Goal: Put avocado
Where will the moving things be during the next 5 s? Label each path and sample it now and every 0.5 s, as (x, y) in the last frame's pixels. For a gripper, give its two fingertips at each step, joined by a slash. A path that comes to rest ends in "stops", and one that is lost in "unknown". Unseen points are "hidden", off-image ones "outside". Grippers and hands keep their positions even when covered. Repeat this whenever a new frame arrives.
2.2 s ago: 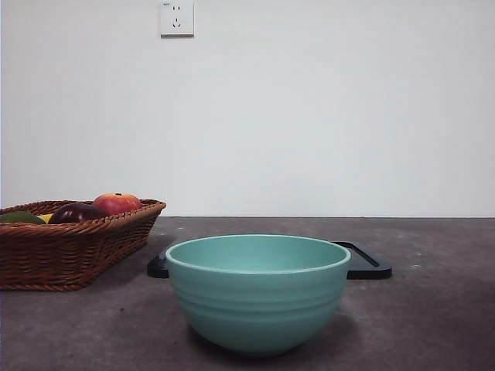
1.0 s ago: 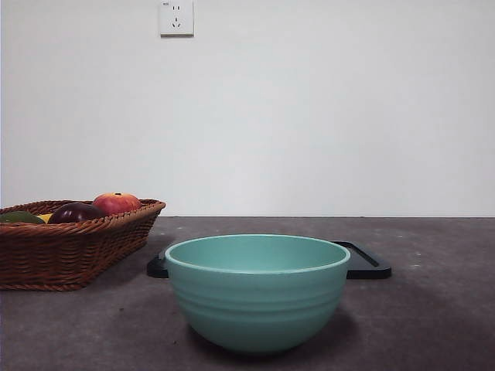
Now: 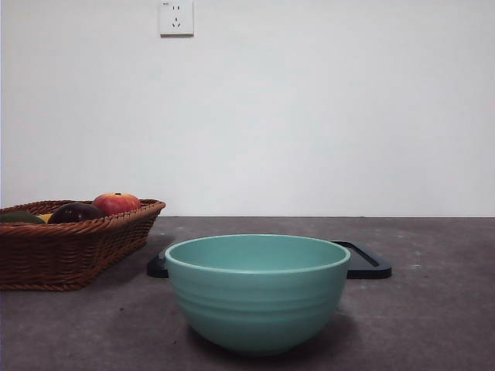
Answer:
green avocado: (17, 228) (17, 228) (17, 228) (17, 228) (16, 228) (17, 214) (46, 136) (166, 96) (258, 225) (250, 272) (264, 281)
left gripper: outside outside outside (0, 172)/(43, 163) (2, 208)/(42, 204) (6, 230)/(43, 230) (39, 159)/(83, 151) (154, 136)/(213, 115) (233, 253)/(308, 254) (221, 291)/(295, 294) (241, 279)/(333, 272)

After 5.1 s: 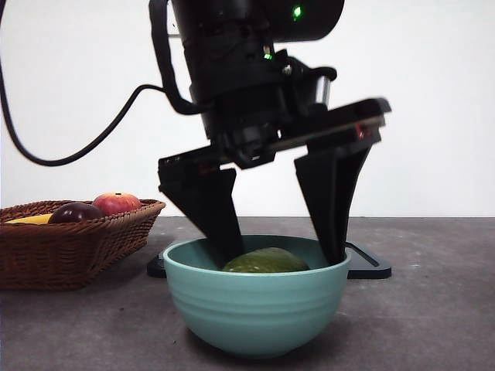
green avocado: (266, 281) (266, 281) (266, 281) (266, 281) (259, 282) (245, 280) (246, 240) (254, 210) (258, 230) stops
teal bowl: (258, 294) (258, 294) (258, 294) (258, 294) (257, 295) (250, 293) (249, 249) (258, 213) (262, 234) stops
left gripper: (244, 277)/(338, 269) (203, 148)/(295, 117) outside outside outside outside outside outside outside outside outside
right gripper: outside outside outside (362, 55)/(433, 113) (273, 194)/(352, 214) (282, 275)/(326, 274) (293, 235)/(302, 233) (297, 205)/(303, 204) (301, 190)/(332, 191) (357, 123)/(424, 124) (426, 100)/(493, 97)

